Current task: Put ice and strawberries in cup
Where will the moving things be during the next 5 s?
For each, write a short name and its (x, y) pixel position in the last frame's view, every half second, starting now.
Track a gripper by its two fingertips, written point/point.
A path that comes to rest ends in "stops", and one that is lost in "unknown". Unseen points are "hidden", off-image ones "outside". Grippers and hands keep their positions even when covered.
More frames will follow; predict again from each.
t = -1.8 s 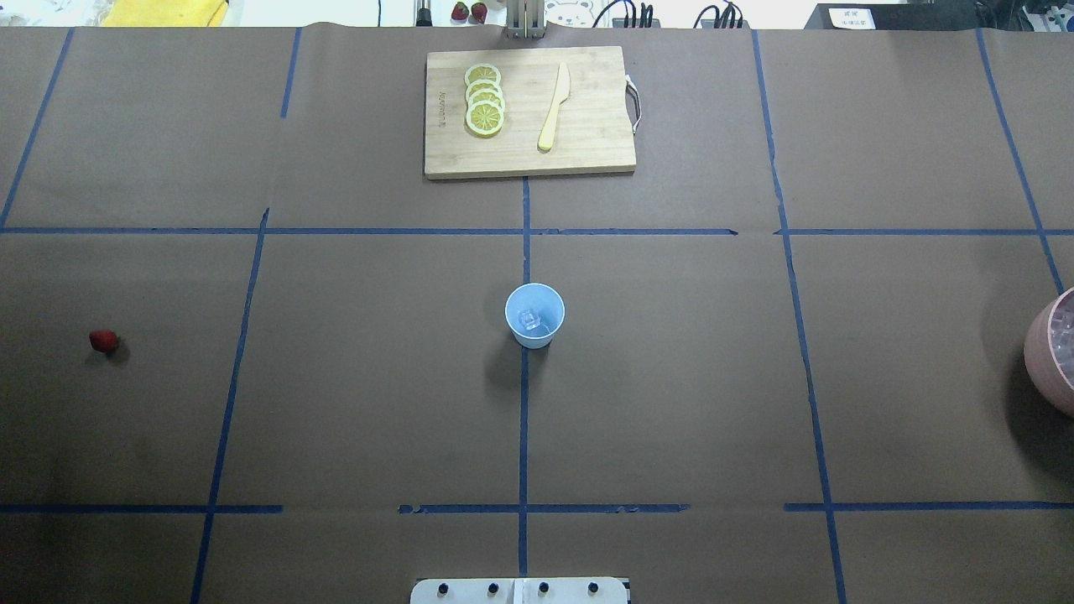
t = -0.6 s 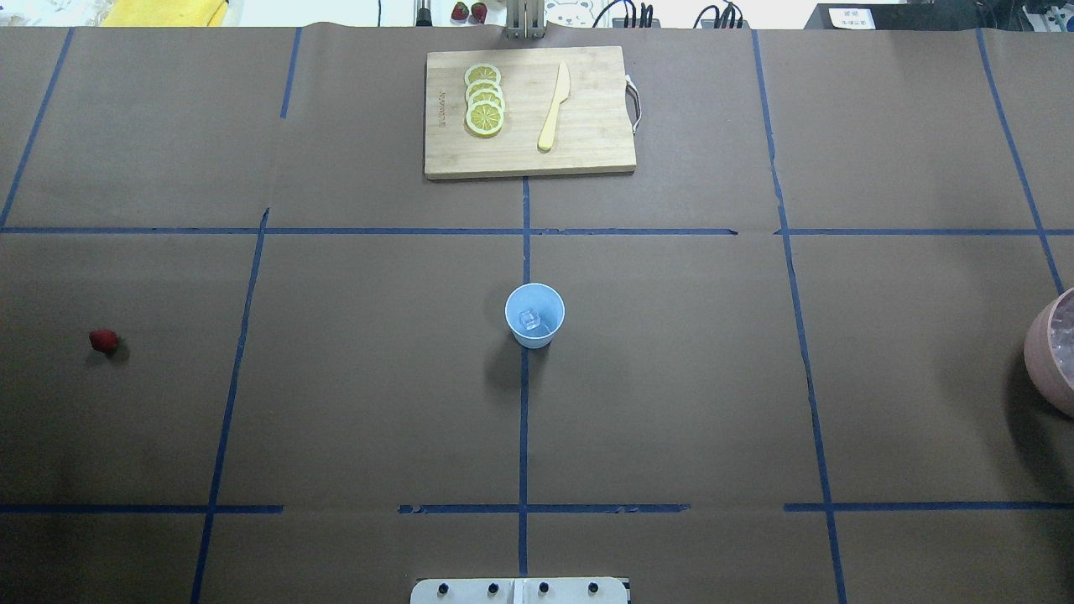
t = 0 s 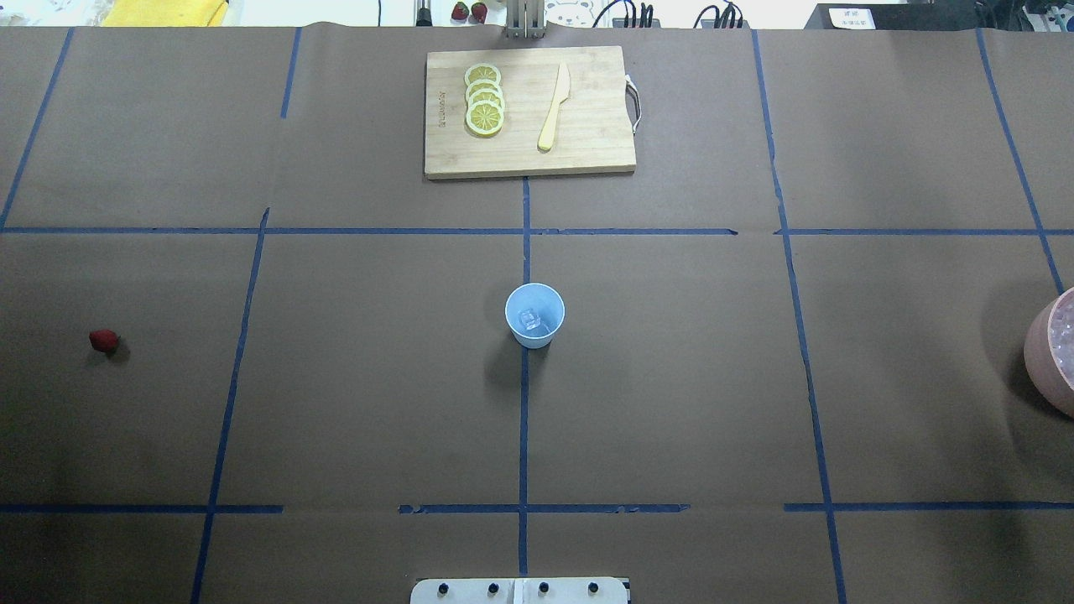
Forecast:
clear ice cube: hidden hidden hidden (570, 284) (550, 299) (535, 310) (531, 313) stops
robot's left gripper: outside outside outside outside outside outside outside outside outside outside/(26, 284) (33, 315)/(98, 311)
robot's right gripper: outside (880, 183)/(897, 178) (672, 248)/(690, 245) (547, 291)/(564, 288) (530, 305)/(546, 302) (527, 312)/(544, 308) (505, 312)/(565, 301) (524, 258)/(595, 249) (624, 205)/(697, 198) (740, 179)/(811, 167) (884, 171)/(951, 148)

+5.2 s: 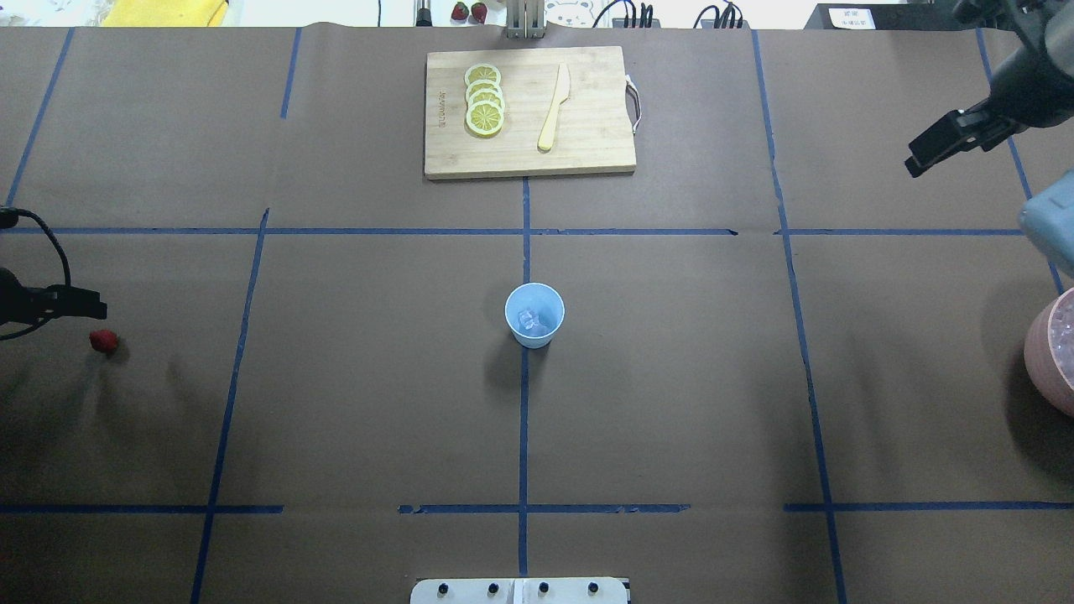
red strawberry: (104, 341) (104, 341) (104, 341) (104, 341) hidden (111, 337) (168, 290) (249, 243) (362, 246) (449, 273) (519, 294)
robot's left gripper: (47, 323)/(111, 320) (65, 337)/(128, 334) (83, 338)/(139, 336) (89, 340)/(134, 338) (89, 343)/(128, 341) (105, 341)/(126, 340) (148, 300)/(170, 298) (253, 245)/(276, 240) (376, 253)/(399, 246) (444, 272)/(466, 267) (515, 300)/(537, 295)
robot's right gripper: (938, 169)/(1004, 144) (1017, 166)/outside (1039, 162)/outside (1041, 162)/outside (1041, 163)/outside (1051, 168)/outside outside outside outside outside outside

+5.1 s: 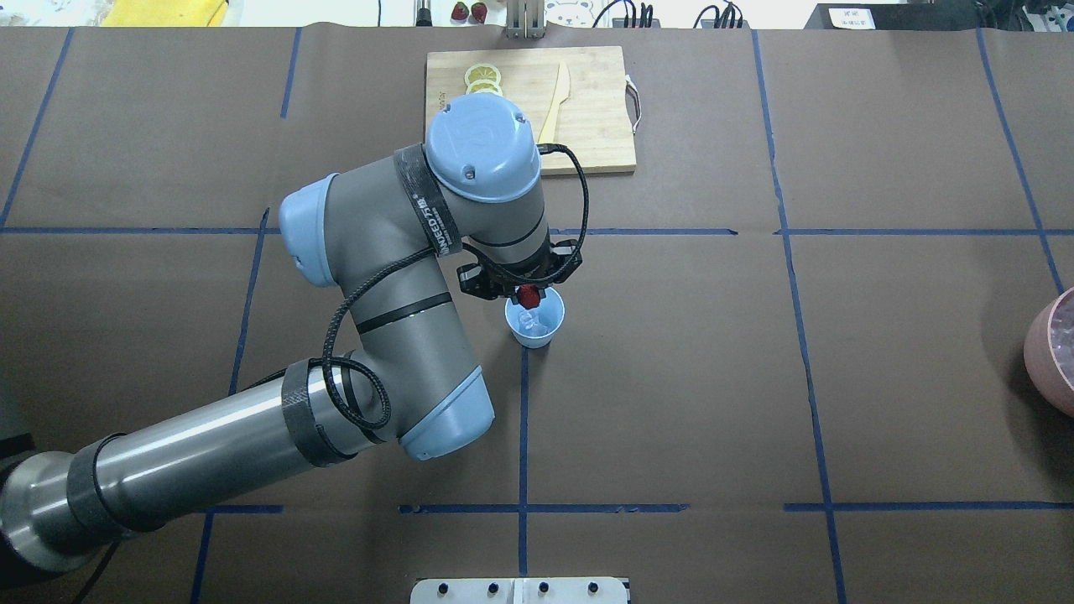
robot's left gripper: (521, 302)/(543, 297) (531, 307)/(553, 302) (508, 307)/(571, 292) (446, 271)/(513, 259) (298, 202)/(369, 201) (132, 154)/(207, 165) outside/(17, 158) outside outside outside outside

